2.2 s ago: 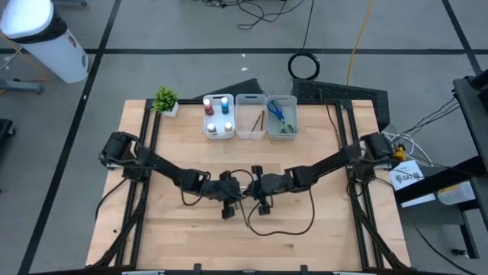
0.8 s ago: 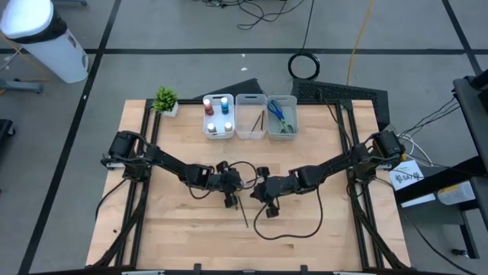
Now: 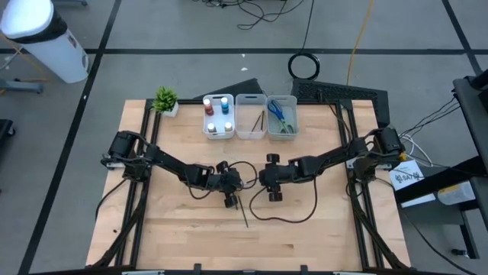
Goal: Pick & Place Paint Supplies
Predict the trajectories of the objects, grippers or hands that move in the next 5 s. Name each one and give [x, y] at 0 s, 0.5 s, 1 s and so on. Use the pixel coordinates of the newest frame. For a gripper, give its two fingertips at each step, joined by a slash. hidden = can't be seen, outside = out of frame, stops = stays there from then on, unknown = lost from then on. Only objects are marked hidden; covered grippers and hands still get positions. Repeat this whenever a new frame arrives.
dark paintbrush with white tip: [259, 180] [259, 182] [259, 183] [256, 160] [254, 117] [251, 125] [249, 125] stops
robot's left gripper: [239, 184]/[239, 185] [239, 184]/[239, 185] [239, 184]/[239, 185] [241, 172]/[241, 173] [238, 163]/[238, 164] [238, 161]/[238, 162] stops
robot's right gripper: [260, 184]/[260, 174] [262, 181]/[262, 176] [261, 183]/[260, 183] [247, 167]/[247, 166] [256, 120]/[256, 120] [255, 118]/[259, 115] [252, 146]/[253, 139] [269, 167]/[268, 159] [273, 166]/[272, 158] [273, 167]/[271, 159] [259, 187]/[257, 179]

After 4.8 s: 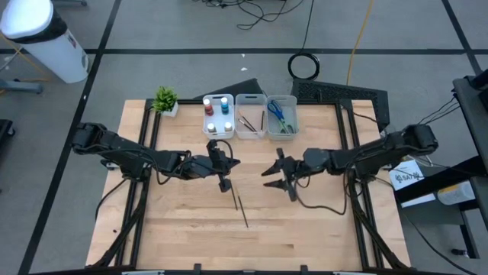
green paintbrush: [233, 193] [233, 193] [235, 193] [236, 193] [235, 191] [232, 189] [232, 188] [236, 187] [239, 186] [240, 186] [241, 181]
long dark paintbrush: [242, 209] [242, 209] hidden hidden hidden hidden hidden hidden [267, 205] stops
robot's left gripper: [240, 160]/[241, 161] [242, 160]/[242, 161] [244, 164]/[244, 166] [247, 162]/[247, 163] [247, 164]/[247, 165] [222, 175]/[222, 176] [220, 179]/[220, 179] [222, 185]/[222, 185] stops
robot's right gripper: [264, 183]/[262, 174] [242, 209]/[240, 201] [234, 212]/[234, 205] [242, 208]/[242, 201] [245, 208]/[245, 200] [249, 207]/[249, 199] [249, 207]/[248, 199] [249, 207]/[248, 199] [253, 196]/[253, 188] [255, 187]/[256, 180] [262, 188]/[262, 188]

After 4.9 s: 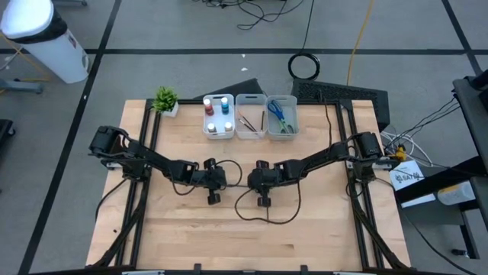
green paintbrush: [240, 186] [244, 164] [248, 140] [250, 112] [253, 119] [259, 120] stops
long dark paintbrush: [267, 205] [267, 205] [267, 205] [267, 205] [267, 205] [267, 205] [267, 205] [267, 205] [263, 205] [257, 207] [262, 213]
robot's left gripper: [221, 186]/[221, 186] [230, 177]/[230, 178] [231, 180]/[231, 182] [231, 179]/[231, 181] [231, 179]/[231, 181] [231, 180]/[231, 181] [232, 177]/[232, 179] [232, 174]/[233, 175] [233, 174]/[233, 176] [233, 174]/[233, 176] [233, 179]/[233, 181]
robot's right gripper: [261, 189]/[261, 189] [252, 189]/[252, 189] [247, 139]/[247, 139] [257, 121]/[257, 121] [255, 124]/[259, 120] [247, 182]/[247, 176] [262, 219]/[261, 216] [273, 218]/[273, 218] [268, 193]/[268, 193] [252, 192]/[252, 192] [251, 210]/[251, 210]

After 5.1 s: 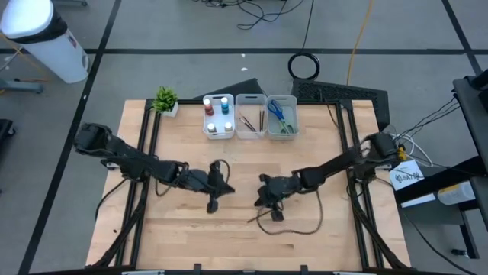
long dark paintbrush: [263, 214] [261, 216] [261, 217] [260, 217] [259, 212] [263, 212] [271, 209] [282, 205] [285, 202] [284, 199] [283, 199]
robot's left gripper: [235, 188]/[235, 190] [251, 233]/[250, 234] [249, 232]/[248, 234] [246, 224]/[246, 226] [243, 221]/[242, 222] [259, 233]/[259, 234] [248, 217]/[248, 218] [250, 217]/[250, 219] [253, 216]/[253, 218] [254, 215]/[254, 217] [262, 195]/[262, 201]
robot's right gripper: [252, 208]/[252, 208] [265, 198]/[265, 198] [266, 196]/[266, 196] [266, 195]/[266, 195] [268, 195]/[268, 195] [267, 194]/[267, 194] [267, 194]/[267, 194] [292, 201]/[292, 201] [305, 207]/[305, 207] [304, 205]/[304, 205] [308, 205]/[308, 205]

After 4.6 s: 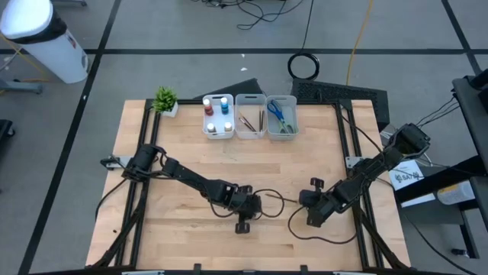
long dark paintbrush: [284, 199] [282, 199] [281, 199] [281, 197] [284, 189] [284, 189] [284, 189] [284, 189] [284, 189] [281, 191] [279, 192]
robot's left gripper: [256, 214]/[255, 215] [264, 193]/[264, 201] [267, 190]/[266, 201] [267, 190]/[266, 202] [267, 190]/[267, 202] [267, 190]/[267, 201] [267, 190]/[267, 202] [267, 190]/[267, 201] [267, 190]/[267, 201] [267, 190]/[267, 202] [267, 186]/[266, 197]
robot's right gripper: [306, 204]/[306, 204] [309, 205]/[309, 205] [313, 201]/[313, 201] [307, 201]/[307, 201] [302, 197]/[302, 197] [300, 193]/[300, 193] [304, 193]/[304, 193] [305, 191]/[305, 191] [303, 192]/[303, 192] [304, 195]/[304, 195] [305, 196]/[305, 196]

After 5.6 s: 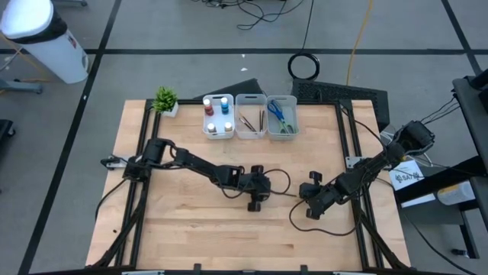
long dark paintbrush: [278, 192] [279, 192] [273, 199] [272, 196] [271, 198] [268, 209] [266, 211] [266, 211] [267, 210] [265, 200] [257, 166]
robot's left gripper: [266, 188]/[266, 196] [262, 192]/[262, 192] [264, 195]/[264, 195] [267, 191]/[267, 191] [267, 190]/[267, 190] [266, 187]/[266, 187] [259, 197]/[259, 200] [256, 205]/[255, 214] [254, 207]/[253, 209] [251, 205]/[251, 206] [252, 158]/[253, 158]
robot's right gripper: [305, 197]/[305, 197] [304, 197]/[304, 197] [297, 193]/[297, 193] [297, 191]/[297, 191] [293, 200]/[293, 196] [290, 211]/[290, 211] [293, 211]/[293, 211] [293, 211]/[293, 211] [293, 211]/[293, 211] [289, 208]/[289, 208] [289, 190]/[289, 190]

